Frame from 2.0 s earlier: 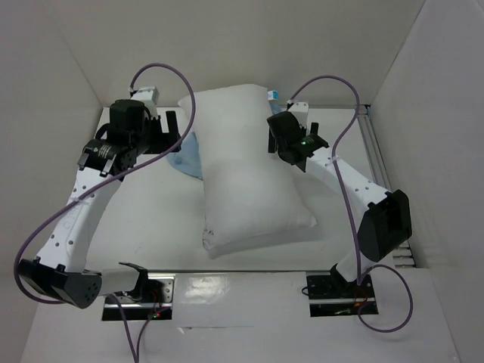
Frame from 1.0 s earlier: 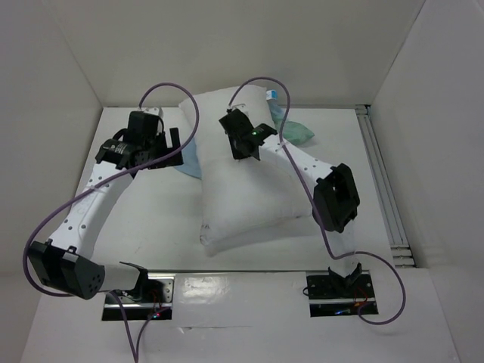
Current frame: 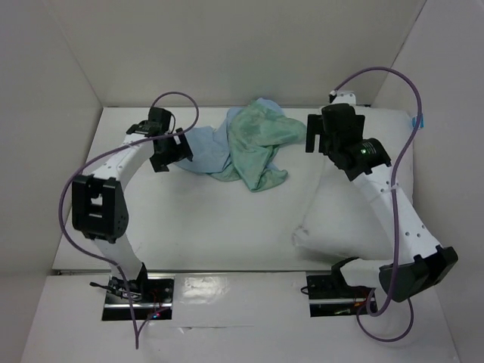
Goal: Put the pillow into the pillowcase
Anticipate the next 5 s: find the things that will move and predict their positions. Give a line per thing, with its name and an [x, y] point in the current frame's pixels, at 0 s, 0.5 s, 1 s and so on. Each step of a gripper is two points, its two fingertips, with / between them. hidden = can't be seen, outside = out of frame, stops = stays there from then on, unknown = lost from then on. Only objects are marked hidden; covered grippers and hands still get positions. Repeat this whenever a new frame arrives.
blue and green pillowcase: [236, 146] [236, 146] [212, 139] [160, 155] [171, 157] [177, 152] [179, 144] [192, 138] [206, 148] [222, 179] [225, 184]
robot's left gripper: [170, 170]/[191, 160] [185, 158]/[185, 158] [151, 101]/[151, 101] [153, 94]/[153, 94] [142, 78]/[142, 78] [136, 82]/[136, 82] [134, 69]/[134, 69] [136, 63]/[136, 63] [116, 32]/[116, 32] [234, 101]/[243, 97] [151, 147]/[166, 136]
robot's right gripper: [314, 141]/[345, 142] [272, 149]/[300, 145] [252, 142]/[279, 139] [189, 173]/[211, 159] [175, 167]/[195, 151] [173, 143]/[173, 143] [235, 87]/[235, 87] [230, 76]/[230, 76] [207, 98]/[207, 98] [252, 190]/[271, 190] [246, 168]/[270, 165]

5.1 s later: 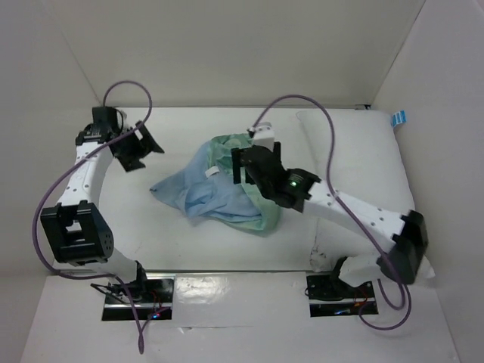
blue and green pillowcase: [225, 184] [225, 184] [217, 171] [204, 111] [212, 131] [221, 157] [221, 157] [218, 161] [213, 178] [208, 187] [204, 185]
robot's left gripper: [146, 165]/[163, 151] [146, 202]/[162, 186] [158, 190]/[158, 190] [113, 86]/[113, 86] [103, 123]/[103, 123] [106, 150]/[115, 135] [151, 188]/[163, 178] [143, 184]/[143, 184] [120, 162]/[121, 161] [169, 165]/[183, 158] [149, 178]/[160, 169]
robot's right gripper: [237, 166]/[263, 162] [217, 164]/[237, 157] [234, 146]/[234, 146] [293, 61]/[293, 61] [321, 129]/[321, 129] [285, 177]/[300, 177] [252, 183]/[272, 182] [244, 202]/[244, 202] [203, 238]/[204, 237] [260, 170]/[270, 171] [261, 187]/[265, 187]

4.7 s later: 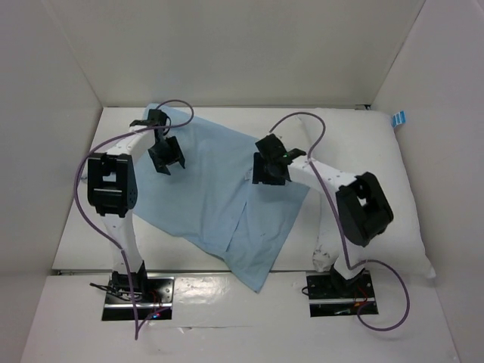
blue and green pillowcase: [206, 187] [202, 185] [200, 174] [199, 173] [197, 174] stops
robot's left gripper: [169, 174]/[183, 167] [140, 179]/[149, 169] [141, 165]/[152, 155] [182, 155]/[198, 150] [190, 167]/[207, 164] [216, 179]/[231, 179] [223, 178]/[238, 179] [230, 179]/[239, 179] [227, 161]/[227, 161] [226, 155]/[226, 155] [222, 153]/[222, 153]
robot's right gripper: [255, 182]/[271, 183] [262, 179]/[262, 179] [260, 152]/[260, 152] [232, 147]/[249, 146] [246, 158]/[246, 158] [261, 166]/[261, 166] [263, 167]/[265, 167] [265, 169]/[266, 170] [261, 169]/[270, 170] [281, 117]/[307, 122] [307, 150]/[307, 150]

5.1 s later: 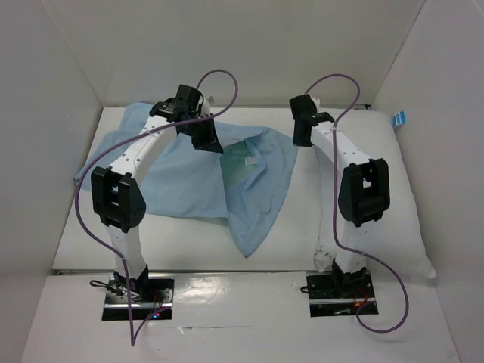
white pillow: [365, 192] [364, 192] [363, 191] [356, 189] [315, 185] [304, 189] [300, 191] [305, 189] [306, 190] [308, 197] [323, 180]
blue and green pillowcase: [194, 172] [192, 170] [193, 171] [194, 172] [190, 170] stops
robot's left gripper: [222, 151]/[222, 151] [214, 147]/[214, 147] [214, 150]/[214, 150] [213, 153]/[213, 153] [209, 148]/[209, 148] [209, 144]/[209, 144] [206, 143]/[206, 143] [205, 140]/[205, 140] stops
robot's right gripper: [304, 145]/[304, 145] [281, 126]/[284, 126] [308, 142]/[332, 143] [313, 139]/[313, 139] [277, 161]/[277, 161] [273, 180]/[299, 176] [308, 207]/[309, 207] [328, 168]/[328, 168] [283, 142]/[312, 142] [258, 147]/[263, 147] [300, 125]/[300, 125]

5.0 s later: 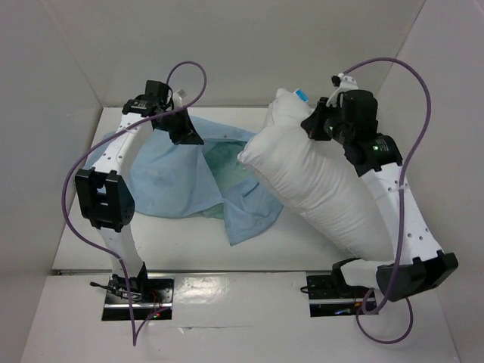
white pillow: [324, 179] [311, 198] [308, 208] [296, 196] [295, 195] [294, 193] [292, 190] [282, 192] [275, 195] stops
blue and green pillowcase: [187, 171] [186, 170] [184, 170] [177, 171] [175, 170] [174, 169] [173, 168] [170, 172] [168, 175] stops
robot's left gripper: [202, 143]/[202, 143] [203, 142]/[203, 142] [201, 141]/[201, 141] [197, 156]/[197, 156] [194, 157]/[194, 157] [194, 157]/[194, 157] [190, 165]/[190, 165] [189, 160]/[200, 155] [195, 144]/[206, 139] [214, 145]/[228, 141] [225, 140]/[225, 140]
robot's right gripper: [301, 124]/[301, 124] [261, 171]/[261, 171] [249, 172]/[249, 172] [244, 146]/[244, 146] [249, 141]/[249, 141] [244, 147]/[244, 147] [245, 136]/[245, 136] [221, 158]/[221, 158] stops

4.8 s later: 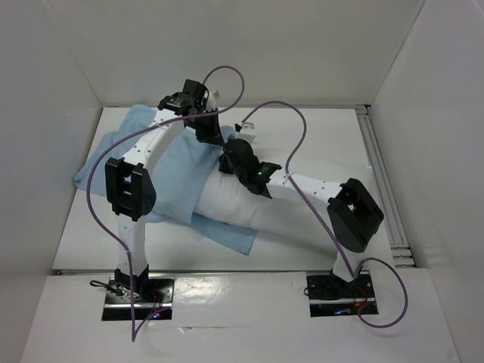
white pillow: [275, 195] [281, 195] [286, 189] [287, 188] [287, 188] [287, 188] [288, 188] [288, 181] [285, 180] [280, 183] [278, 183]
blue and green pillowcase: [168, 175] [174, 178] [182, 169] [183, 162] [183, 160] [183, 160] [183, 158] [182, 157] [179, 160] [176, 165] [174, 166]
robot's left gripper: [224, 145]/[224, 145] [237, 131]/[237, 131] [255, 126]/[255, 126] [193, 94]/[198, 91] [177, 185]/[195, 178] [187, 197]/[202, 192] [199, 182]/[199, 182] [212, 149]/[212, 149] [210, 187]/[214, 186] [207, 144]/[208, 144] [209, 146]/[221, 147]
robot's right gripper: [221, 159]/[221, 159] [223, 159]/[223, 159] [235, 140]/[235, 140] [223, 137]/[247, 135] [227, 157]/[254, 150] [234, 176]/[258, 164] [232, 180]/[249, 170] [246, 131]/[246, 131] [232, 166]/[232, 166] [240, 160]/[264, 157] [304, 150]/[329, 160]

